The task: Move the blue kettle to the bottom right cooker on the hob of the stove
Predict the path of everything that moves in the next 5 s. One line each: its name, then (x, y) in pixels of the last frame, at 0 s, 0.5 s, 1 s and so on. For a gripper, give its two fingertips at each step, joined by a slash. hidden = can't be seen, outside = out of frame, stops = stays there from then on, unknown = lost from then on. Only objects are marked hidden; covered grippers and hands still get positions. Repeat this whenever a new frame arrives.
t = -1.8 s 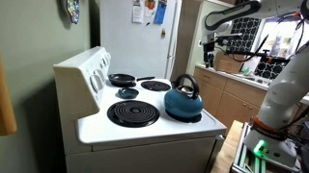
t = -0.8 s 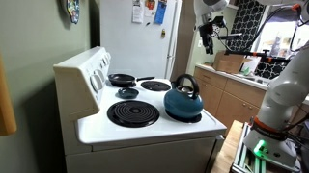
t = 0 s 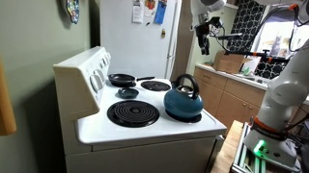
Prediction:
blue kettle: (183, 99) (183, 99) (183, 99) (183, 99) (183, 99) (184, 99) (184, 99) (184, 99) (185, 96) (182, 93) (180, 90)
gripper: (208, 55)/(204, 55) (199, 58)/(194, 59) (196, 59)/(191, 59) (190, 66)/(183, 64) (191, 76)/(185, 75) (191, 80)/(185, 81) (189, 83)/(187, 83) (187, 84)/(187, 84) (188, 81)/(187, 81) (184, 79)/(183, 79) (183, 77)/(182, 77)

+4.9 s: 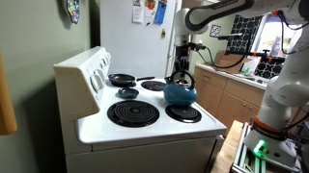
blue kettle: (180, 91) (178, 87) (177, 87) (176, 86) (174, 83) (170, 81) (165, 79) (161, 78) (159, 78) stops
gripper: (183, 78)/(182, 78) (181, 75)/(180, 75) (180, 75)/(180, 75) (178, 73)/(177, 74) (177, 72)/(176, 72) (173, 69)/(172, 69) (167, 68)/(167, 68) (162, 68)/(162, 68) (160, 67)/(159, 67) (160, 66)/(157, 65) (163, 62)/(155, 61)

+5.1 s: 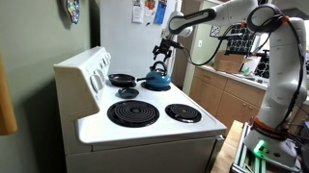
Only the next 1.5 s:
gripper: (164, 62)/(155, 60) (170, 54)/(159, 52) (177, 51)/(165, 50) (177, 49)/(166, 49)

